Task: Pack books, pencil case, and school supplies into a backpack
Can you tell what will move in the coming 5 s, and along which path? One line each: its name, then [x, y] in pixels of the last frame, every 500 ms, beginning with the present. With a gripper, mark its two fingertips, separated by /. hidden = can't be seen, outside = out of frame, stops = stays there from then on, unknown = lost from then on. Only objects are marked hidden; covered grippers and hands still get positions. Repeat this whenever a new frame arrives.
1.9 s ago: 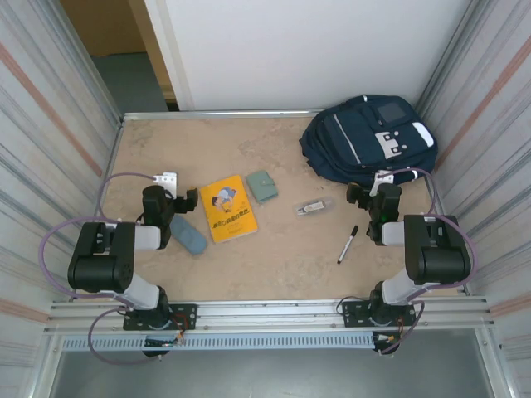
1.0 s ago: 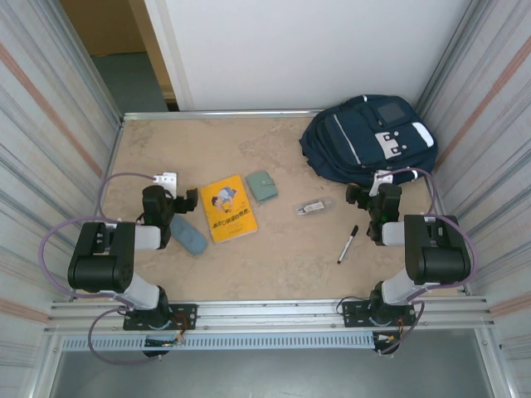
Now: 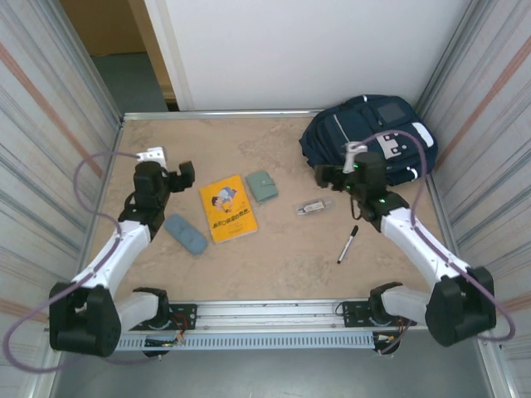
yellow book: [228, 208] [228, 208] [228, 208] [228, 208] [227, 209] [229, 212] [240, 230] [246, 248] [243, 267] [242, 271] [242, 271]
small green wallet: [261, 187] [261, 187] [261, 187] [262, 193] [267, 223] [274, 257] [292, 280] [301, 285] stops
robot's left gripper: [152, 169]/[182, 163] [190, 193]/[217, 185] [188, 191]/[214, 182] [189, 204]/[215, 195] [211, 196]/[237, 190] [226, 197]/[252, 193] [244, 214]/[269, 213] [247, 231]/[273, 227] [246, 251]/[274, 249] [228, 244]/[259, 244] [209, 236]/[240, 235]
robot's right gripper: [322, 165]/[349, 165] [270, 180]/[296, 174] [253, 179]/[277, 171] [252, 186]/[276, 177] [266, 215]/[290, 210] [258, 254]/[283, 246] [284, 278]/[313, 272] [303, 250]/[334, 251] [324, 171]/[346, 177] [320, 152]/[336, 153] [323, 150]/[323, 150]

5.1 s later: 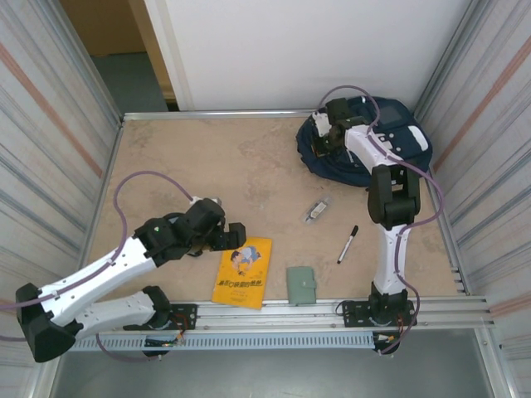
navy blue backpack: [365, 141] [330, 146] [295, 152] [279, 156] [275, 160] [268, 160] [262, 159] [260, 158] [258, 159] [256, 161] [253, 162]
robot's left gripper: [208, 234]/[238, 232] [208, 222]/[234, 213] [199, 212]/[219, 199] [204, 196]/[218, 182] [215, 183]/[222, 175] [214, 170]/[215, 168] [210, 141]/[211, 140] stops
robot's right gripper: [317, 147]/[317, 147] [269, 149]/[269, 149] [246, 179]/[246, 179] [240, 175]/[240, 175] [235, 181]/[235, 181] [243, 184]/[253, 173] [286, 219]/[299, 215] [280, 208]/[293, 204] [286, 204]/[288, 203] [275, 204]/[276, 204] [252, 203]/[252, 203]

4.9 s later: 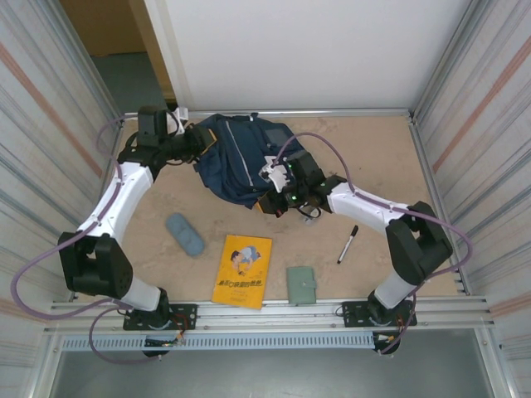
navy blue backpack: [251, 161] [257, 168] [265, 171] [265, 172] [264, 172] [264, 172] [264, 172] [264, 172] [262, 172] [259, 171] [255, 170]
robot's left gripper: [213, 139]/[214, 137] [212, 150]/[214, 147] [199, 176]/[214, 164] [216, 211]/[233, 205] [247, 227]/[260, 227] [254, 221]/[264, 222] [253, 228]/[263, 229] [237, 217]/[249, 218] [229, 227]/[241, 226] [235, 221]/[248, 219] [237, 217]/[248, 215]
robot's right gripper: [256, 203]/[256, 203] [244, 214]/[244, 214] [257, 217]/[257, 217] [260, 220]/[266, 219] [279, 214]/[287, 212] [285, 205]/[291, 193] [283, 212]/[287, 198] [276, 230]/[275, 213] [268, 219]/[267, 213] [255, 206]/[255, 203] [248, 201]/[248, 199]

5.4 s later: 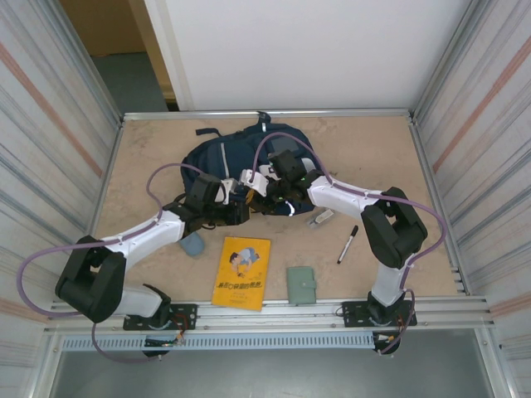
navy blue backpack: [252, 170] [253, 170] [253, 171] [252, 176] [252, 177] [253, 177] [255, 176] [257, 175] [260, 175] [266, 175] [270, 174]
robot's left gripper: [242, 212]/[248, 212] [243, 212]/[245, 212] [230, 220]/[240, 219] [232, 220]/[242, 218] [239, 220]/[244, 219] [244, 222]/[245, 222] [241, 224]/[242, 224] [231, 221]/[232, 220] [223, 218]/[224, 217] [243, 218]/[244, 217] [242, 220]/[244, 219]
robot's right gripper: [246, 200]/[246, 198] [248, 201]/[248, 198] [251, 203]/[252, 201] [244, 212]/[244, 209] [245, 213]/[245, 211] [247, 214]/[247, 212] [251, 215]/[251, 213] [260, 212]/[259, 210] [272, 207]/[272, 203] [264, 226]/[263, 212] [258, 218]/[257, 215]

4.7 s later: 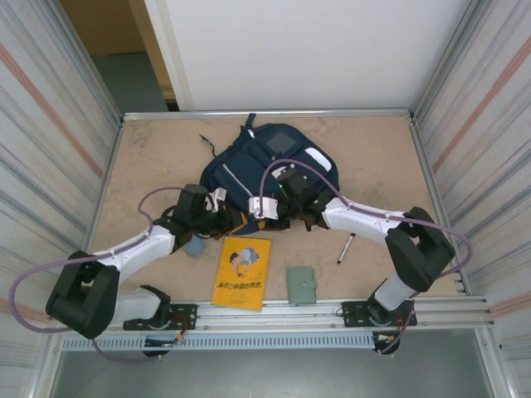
navy blue backpack: [270, 176] [270, 173] [272, 168] [275, 163] [276, 161] [276, 161] [277, 161] [278, 162] [278, 165] [278, 167] [280, 169]
robot's left gripper: [244, 220]/[245, 219] [231, 212]/[232, 211] [229, 209]/[229, 209] [239, 206]/[250, 202] [242, 211]/[255, 209] [244, 203]/[254, 202] [245, 203]/[247, 203] [243, 199]/[244, 199] [243, 205]/[243, 205] [224, 202]/[224, 202] [232, 201]/[232, 201]
robot's right gripper: [259, 220]/[259, 206] [260, 213]/[260, 212] [271, 209]/[270, 194] [274, 212]/[283, 181] [315, 162]/[346, 145] [314, 171]/[340, 158] [308, 177]/[331, 163] [279, 222]/[288, 192] [259, 211]/[264, 187] [259, 207]/[259, 207] [278, 203]/[278, 203]

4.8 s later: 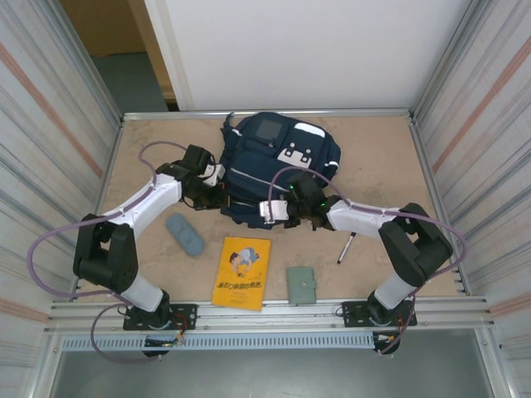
robot's left gripper: [224, 203]/[224, 203] [234, 202]/[235, 202] [247, 207]/[247, 207] [228, 203]/[228, 203] [241, 208]/[241, 208] [242, 209]/[242, 209] [222, 200]/[222, 200] [239, 200]/[251, 202] [249, 213]/[259, 217] [252, 212]/[253, 213] [228, 201]/[229, 201]
robot's right gripper: [272, 208]/[272, 207] [276, 215]/[278, 193] [266, 209]/[267, 204] [280, 202]/[280, 202] [284, 201]/[286, 188] [259, 213]/[260, 200] [266, 216]/[266, 215] [270, 211]/[270, 211] stops

